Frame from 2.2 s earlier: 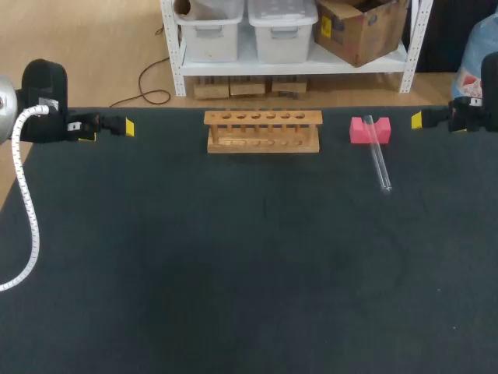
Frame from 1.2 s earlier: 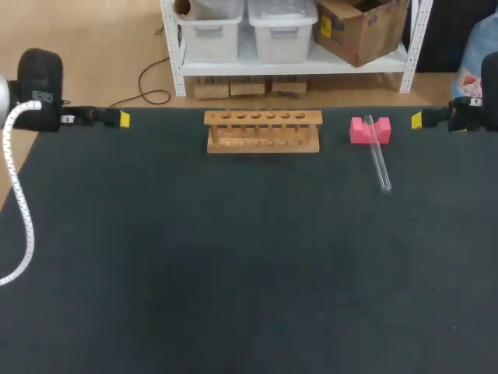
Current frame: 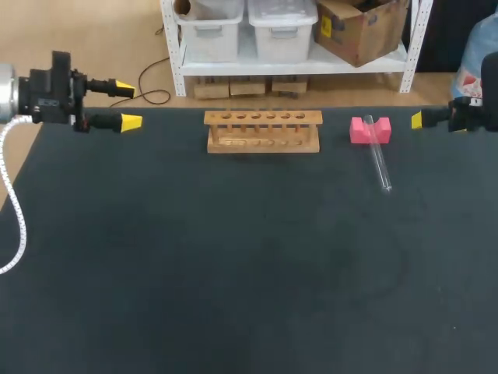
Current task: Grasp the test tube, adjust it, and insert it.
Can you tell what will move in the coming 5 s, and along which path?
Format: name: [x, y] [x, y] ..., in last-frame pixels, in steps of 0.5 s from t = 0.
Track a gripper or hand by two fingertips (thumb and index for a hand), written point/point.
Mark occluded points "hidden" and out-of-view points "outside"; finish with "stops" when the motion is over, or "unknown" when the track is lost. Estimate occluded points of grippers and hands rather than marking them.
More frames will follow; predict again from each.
robot's left gripper: [135, 93]/[140, 120] [149, 96]/[150, 121] stops
robot's right gripper: [415, 124]/[449, 126] [414, 124]/[449, 126] [415, 124]/[449, 126] [411, 120]/[447, 117] [396, 123]/[436, 121] [381, 134]/[423, 129] [373, 143]/[416, 136] [365, 155]/[408, 148] [361, 162]/[402, 155] [368, 162]/[391, 157] [376, 160]/[385, 159]

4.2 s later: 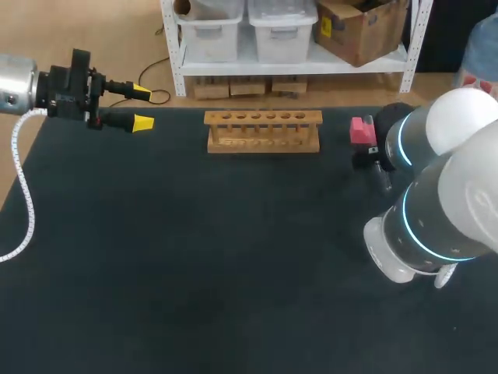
clear glass test tube: [378, 154] [378, 151] [379, 148] [379, 145] [353, 135] [327, 124] [301, 114] [296, 121] [291, 125] [289, 132] [288, 133]
hand on the right: outside outside outside outside outside outside outside [438, 38]/[441, 55] [416, 19]/[418, 34] [406, 9]/[409, 24] [404, 8]/[407, 22]
robot's right gripper: [360, 162]/[401, 155] [372, 161]/[387, 158] [377, 161]/[386, 159] [377, 152]/[386, 151] [352, 135]/[362, 135] [319, 120]/[329, 120] [299, 119]/[309, 119] [291, 126]/[301, 126] [285, 128]/[294, 129] [284, 134]/[293, 134] [284, 135]/[293, 136]

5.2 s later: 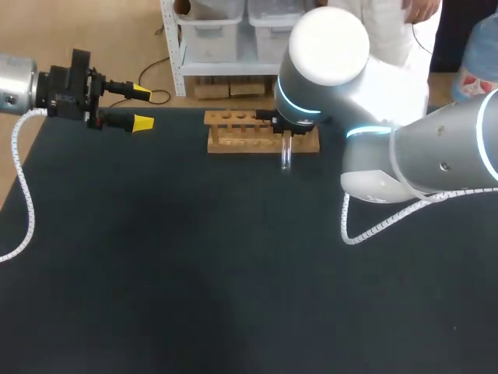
clear glass test tube: [288, 131] [292, 122] [297, 114] [299, 111] [300, 109] [301, 108] [300, 108] [300, 108] [300, 108] [298, 112] [295, 118]
hand on the left: outside outside outside outside outside [298, 80]/[305, 116] [281, 47]/[275, 72] outside outside outside outside
hand on the right: [402, 8]/[405, 22] [433, 25]/[438, 41] [464, 43]/[470, 61] [459, 44]/[466, 61] [444, 40]/[452, 57] [439, 36]/[448, 52] [446, 34]/[459, 45] outside outside outside outside
robot's right gripper: [283, 132]/[293, 133] [282, 123]/[292, 124] [292, 117]/[302, 117] [297, 116]/[307, 116] [296, 116]/[307, 116] [296, 116]/[307, 116] [296, 116]/[307, 116] [296, 116]/[307, 116] [296, 116]/[307, 116] [297, 118]/[308, 118] [289, 130]/[299, 129]

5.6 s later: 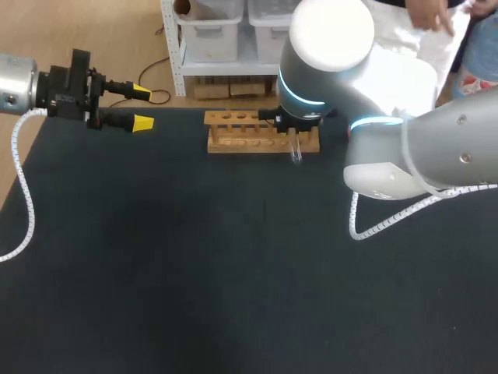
clear glass test tube: [291, 125] [290, 130] [289, 135] [290, 127] [293, 117] [297, 113] [297, 111] [295, 110] [293, 106] [293, 89] [295, 78]
robot's right gripper: [287, 131]/[297, 131] [285, 136]/[295, 135] [285, 140]/[294, 140] [286, 136]/[296, 136] [289, 122]/[300, 122] [291, 117]/[302, 117] [295, 117]/[305, 117] [295, 117]/[305, 117] [286, 114]/[297, 115] [281, 97]/[292, 99] [284, 86]/[295, 88]

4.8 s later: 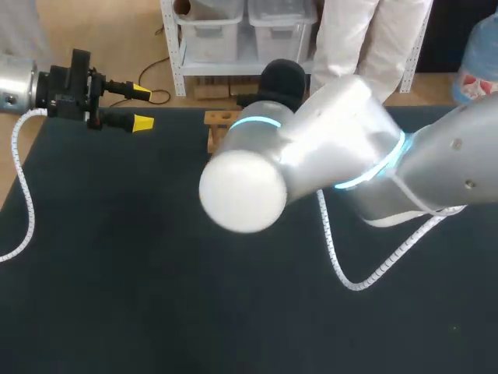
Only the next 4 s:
clear glass test tube: [293, 79] [299, 76] [304, 71] [302, 69] [299, 69] [297, 72] [295, 77] [293, 87] [290, 94]
robot's right gripper: [283, 90]/[293, 93] [289, 85]/[300, 87] [298, 77]/[308, 79] [294, 75]/[303, 77] [289, 77]/[298, 78] [289, 80]/[299, 81] [287, 88]/[297, 90] [286, 97]/[295, 99] [283, 105]/[293, 107]

